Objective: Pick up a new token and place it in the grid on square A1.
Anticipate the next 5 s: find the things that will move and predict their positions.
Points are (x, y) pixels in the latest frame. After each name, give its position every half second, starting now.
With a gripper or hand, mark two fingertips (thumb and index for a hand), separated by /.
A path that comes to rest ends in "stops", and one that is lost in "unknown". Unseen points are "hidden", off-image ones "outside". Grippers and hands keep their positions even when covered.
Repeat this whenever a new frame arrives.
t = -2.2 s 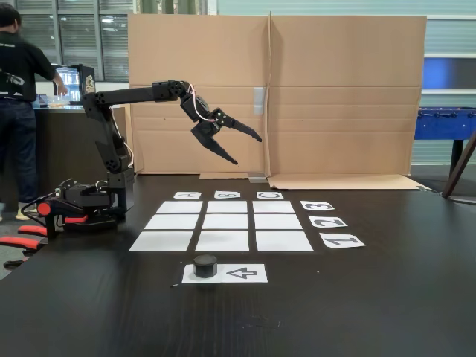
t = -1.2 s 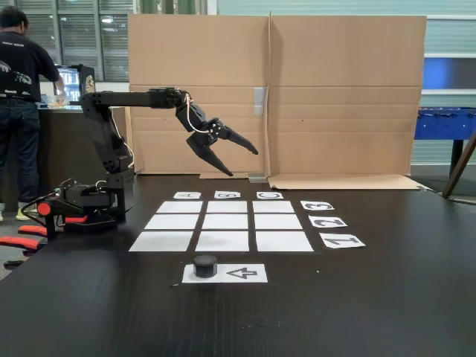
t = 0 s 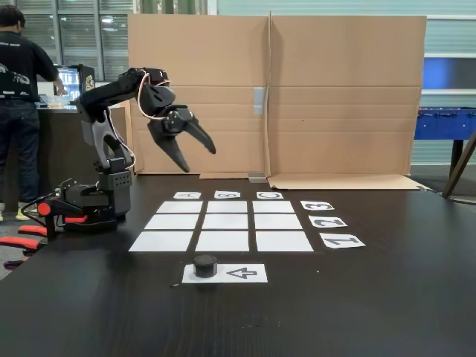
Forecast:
black robot gripper: (188, 172)/(214, 153) (172, 191)/(200, 182) (170, 213)/(200, 210) (176, 233)/(208, 232) (181, 244)/(214, 245) (184, 253)/(219, 255) (186, 258)/(222, 261) (188, 261)/(224, 264) (187, 262)/(221, 268) (187, 263)/(214, 268) (187, 262)/(208, 266)
human hand: (59, 94)/(65, 94) (56, 93)/(62, 91) outside outside outside outside (15, 92)/(18, 95) (20, 130)/(19, 133) (31, 115)/(29, 119) (39, 105)/(39, 109) (43, 100)/(44, 104)

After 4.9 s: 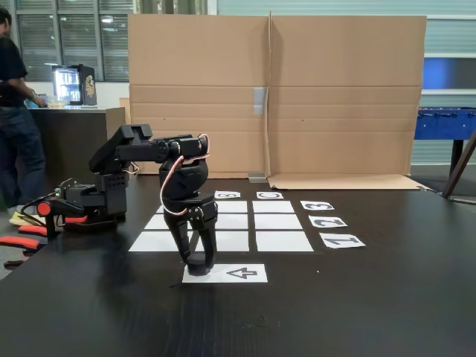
black cylindrical token: (199, 265) (197, 255) (202, 229) (216, 190) (201, 175) (180, 174) (170, 191) (160, 203) (157, 211) (157, 221) (156, 229)
black robot gripper: (187, 263)/(209, 268) (187, 255)/(207, 258) (190, 229)/(211, 231) (206, 192)/(226, 191) (192, 176)/(212, 174) (170, 176)/(190, 173) (161, 195)/(179, 192) (150, 206)/(171, 202) (147, 213)/(169, 209) (145, 224)/(169, 221) (144, 231)/(168, 228)

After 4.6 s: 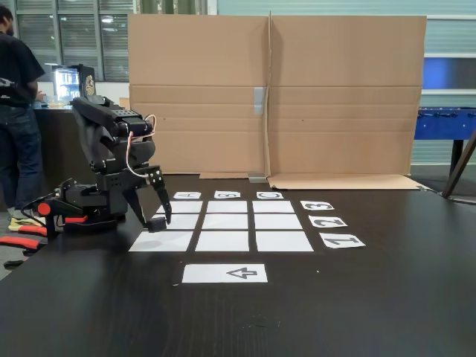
black cylindrical token: (157, 225) (156, 230) (155, 236) stops
black robot gripper: (145, 227)/(169, 224) (144, 232)/(168, 229) (144, 237)/(167, 235) (145, 238)/(168, 236) (145, 238)/(176, 234) (143, 233)/(180, 227) (149, 209)/(185, 200) (174, 182)/(209, 170) (211, 167)/(241, 152) (237, 162)/(263, 143) (242, 164)/(268, 145)

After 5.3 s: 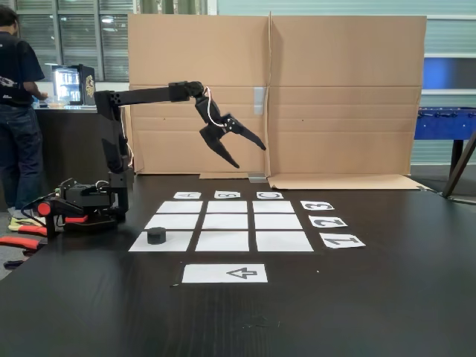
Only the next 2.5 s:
black robot gripper: (239, 167)/(266, 150) (228, 150)/(251, 128) (218, 132)/(236, 106) (210, 124)/(225, 93) (197, 123)/(209, 89) (193, 133)/(205, 100)

